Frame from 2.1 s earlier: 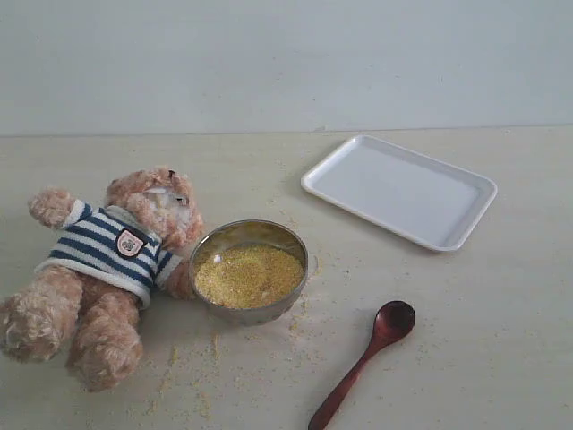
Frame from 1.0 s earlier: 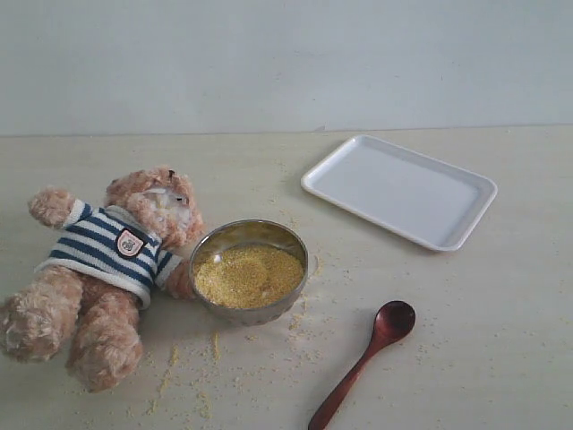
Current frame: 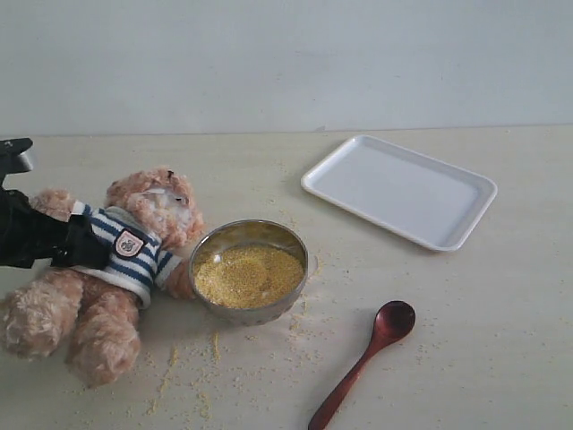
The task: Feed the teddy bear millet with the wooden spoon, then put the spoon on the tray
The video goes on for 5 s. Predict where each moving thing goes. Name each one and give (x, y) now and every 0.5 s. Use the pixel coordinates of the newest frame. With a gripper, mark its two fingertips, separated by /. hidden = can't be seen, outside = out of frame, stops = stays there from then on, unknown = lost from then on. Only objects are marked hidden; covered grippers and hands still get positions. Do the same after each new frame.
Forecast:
teddy bear in striped shirt: (107, 266) (124, 246) (54, 202) (64, 187) (67, 191) (63, 194) (59, 197) (59, 197) (61, 202) stops
robot's left gripper: (44, 257)/(114, 259) (104, 251)/(138, 245) (30, 210)/(47, 203) (43, 204)/(55, 190) (46, 209)/(57, 195) (41, 211)/(53, 197) (30, 216)/(43, 203) (30, 216)/(43, 203) (33, 222)/(46, 208) (33, 222)/(47, 208) (39, 219)/(51, 205)
robot's right gripper: outside outside outside outside outside outside outside (410, 202)/(412, 203) (383, 328)/(385, 328) (326, 335)/(380, 327) (407, 290)/(426, 281)

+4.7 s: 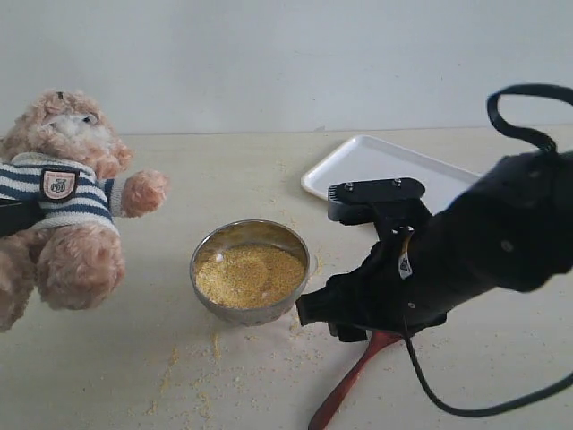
teddy bear in striped shirt: (61, 202) (65, 201) (66, 201) (66, 201) (66, 201) (68, 200) (69, 199) (72, 197) stops
dark red wooden spoon: (367, 358) (367, 358) (367, 358) (367, 358) (367, 358) (367, 358) (367, 358) (384, 360) (401, 362) stops
robot's left gripper: (33, 222)/(47, 208) (39, 219)/(51, 205) (39, 219)/(51, 205) (38, 219)/(52, 206) (39, 219)/(52, 205) (40, 218)/(53, 205) (43, 216)/(56, 203) (49, 213)/(61, 200) stops
robot's right gripper: (329, 332)/(382, 322) (445, 307)/(450, 305) (327, 341)/(391, 332) (329, 376)/(390, 367) (362, 396)/(422, 380) (307, 368)/(366, 365) (327, 376)/(387, 370) (365, 399)/(424, 385) (394, 416)/(430, 404) (398, 413)/(411, 408) (407, 398)/(420, 391)

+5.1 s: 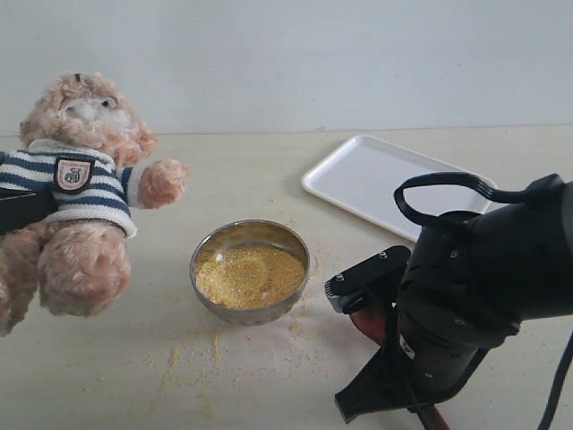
teddy bear in striped shirt: (74, 196) (74, 216) (73, 235) (86, 275) stops
dark red wooden spoon: (398, 362) (374, 259) (350, 157) (295, 206) (294, 239) (304, 240) (288, 250) (278, 262) (282, 269) (284, 267) (295, 257)
robot's left gripper: (50, 212)/(62, 199) (50, 212)/(61, 199) (41, 229)/(54, 216) (66, 293)/(78, 277) stops
robot's right gripper: (408, 398)/(420, 391) (443, 344)/(453, 333) (375, 132)/(379, 117) (320, 207)/(316, 195) (320, 240)/(315, 228) (333, 238)/(328, 226) (305, 249)/(300, 238) (312, 261)/(307, 249) (311, 272)/(307, 259) (321, 277)/(318, 264) (323, 266)/(322, 253)

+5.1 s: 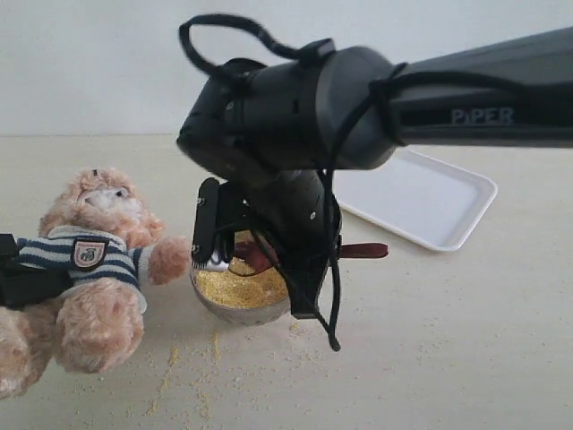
teddy bear in striped shirt: (86, 275) (98, 309) (107, 326) (109, 328) (109, 327) (109, 326) (109, 324) (109, 324) (109, 324) (108, 319) (103, 309)
dark red wooden spoon: (297, 254) (304, 238) (275, 232) (218, 216) (191, 219) (193, 228) hidden (186, 206) (213, 208) (277, 205) (308, 248)
robot's left gripper: (64, 294)/(76, 279) (78, 310)/(89, 293) (96, 356)/(105, 338) (96, 356)/(105, 338) (96, 356)/(105, 337) (98, 353)/(107, 335) (98, 352)/(107, 335) (97, 349)/(106, 331) (97, 349)/(106, 331) (98, 347)/(107, 331) (92, 329)/(101, 311)
robot's right gripper: (328, 265)/(328, 252) (338, 250)/(341, 237) (327, 252)/(330, 240) (243, 218)/(247, 206) (228, 243)/(232, 231) (224, 231)/(223, 218) (215, 214)/(213, 200) (222, 213)/(218, 199) (223, 217)/(222, 202) (313, 215)/(316, 201) (335, 260)/(337, 247)

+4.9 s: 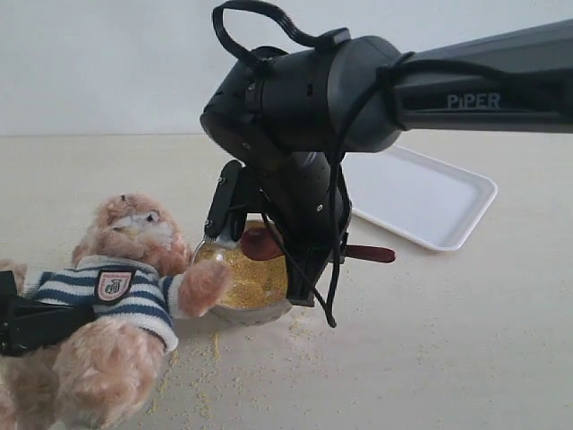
teddy bear in striped shirt: (104, 310) (98, 307) (97, 308) (96, 309) (96, 309) (96, 310) (98, 309) (99, 308) (103, 305) (109, 322) (109, 320)
dark red wooden spoon: (311, 249) (297, 245) (294, 259) (290, 272) (286, 263) (299, 262) (302, 256) (293, 249) (290, 230) (261, 247) (189, 214)
robot's left gripper: (93, 333)/(102, 316) (88, 330)/(97, 312) (84, 333)/(94, 314) (84, 333)/(94, 314) (84, 333)/(94, 314) (84, 332)/(94, 314) (86, 330)/(96, 313) (86, 329)/(96, 313) (94, 321)/(103, 305) (100, 352)/(108, 334) (100, 351)/(108, 333)
robot's right gripper: (335, 262)/(337, 250) (324, 253)/(323, 240) (325, 259)/(323, 247) (318, 282)/(316, 269) (314, 271)/(313, 258) (329, 273)/(330, 261) (328, 269)/(330, 257) (301, 271)/(306, 263) (307, 254)/(313, 247) (287, 267)/(291, 255) (220, 236)/(224, 223)

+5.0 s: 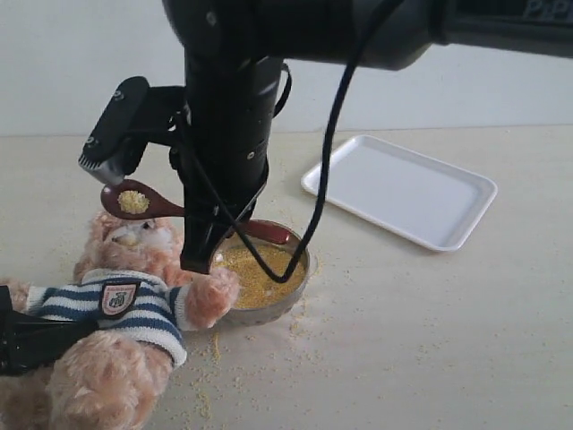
teddy bear in striped shirt: (109, 320) (109, 320) (109, 319) (109, 319) (109, 319) (106, 315) (94, 300) (82, 284) (70, 269) (66, 257) (63, 238)
dark red wooden spoon: (189, 214) (199, 211) (187, 200) (180, 187) hidden hidden hidden hidden (360, 278) (346, 242) hidden
robot's left gripper: (100, 351)/(108, 333) (100, 351)/(108, 332) (101, 349)/(109, 331) (101, 349)/(109, 331) (102, 348)/(109, 330) (103, 339)/(109, 321) (102, 340)/(109, 323) (50, 307)/(57, 289) (48, 299)/(55, 281) (46, 311)/(55, 295) (48, 258)/(51, 240)
robot's right gripper: (220, 236)/(224, 223) (232, 227)/(234, 214) (208, 207)/(208, 193) (219, 186)/(218, 171) (211, 187)/(207, 172) (204, 174)/(199, 160) (249, 208)/(253, 194) (359, 244)/(366, 233) (377, 302)/(383, 290) (394, 295)/(399, 282) (336, 192)/(335, 179)

